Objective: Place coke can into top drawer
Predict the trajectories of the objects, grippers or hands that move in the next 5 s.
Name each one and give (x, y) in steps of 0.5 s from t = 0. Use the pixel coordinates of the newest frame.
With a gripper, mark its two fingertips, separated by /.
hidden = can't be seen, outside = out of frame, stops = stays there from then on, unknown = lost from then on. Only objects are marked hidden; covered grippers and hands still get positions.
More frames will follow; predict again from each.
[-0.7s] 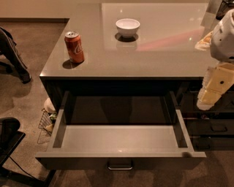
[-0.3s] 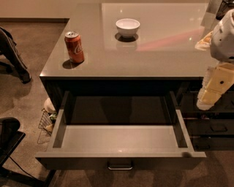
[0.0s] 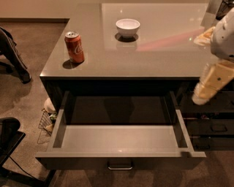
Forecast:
red coke can: (75, 47) (75, 47) (75, 47) (75, 47) (75, 47) (75, 47) (75, 47) (75, 47) (71, 48) (68, 49) (66, 49)
robot gripper: (197, 101)/(195, 42) (168, 81)/(177, 32) (141, 66)/(158, 26) (120, 57)/(144, 21) (112, 54)/(139, 18) (95, 59)/(120, 29) (81, 57)/(106, 31) (69, 54)/(94, 30) (60, 50)/(80, 32) (54, 47)/(70, 35) (53, 46)/(68, 34)

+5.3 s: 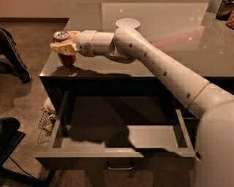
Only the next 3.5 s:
red coke can: (65, 48) (61, 58) (76, 83) (92, 103) (100, 109) (99, 109) (100, 111) (101, 114)
robot gripper: (52, 46)/(67, 33) (46, 57)/(63, 40) (62, 83)/(76, 66) (80, 104)/(91, 88) (90, 111)/(100, 97) (89, 111)/(99, 96) (88, 114)/(99, 94) (87, 118)/(99, 92)

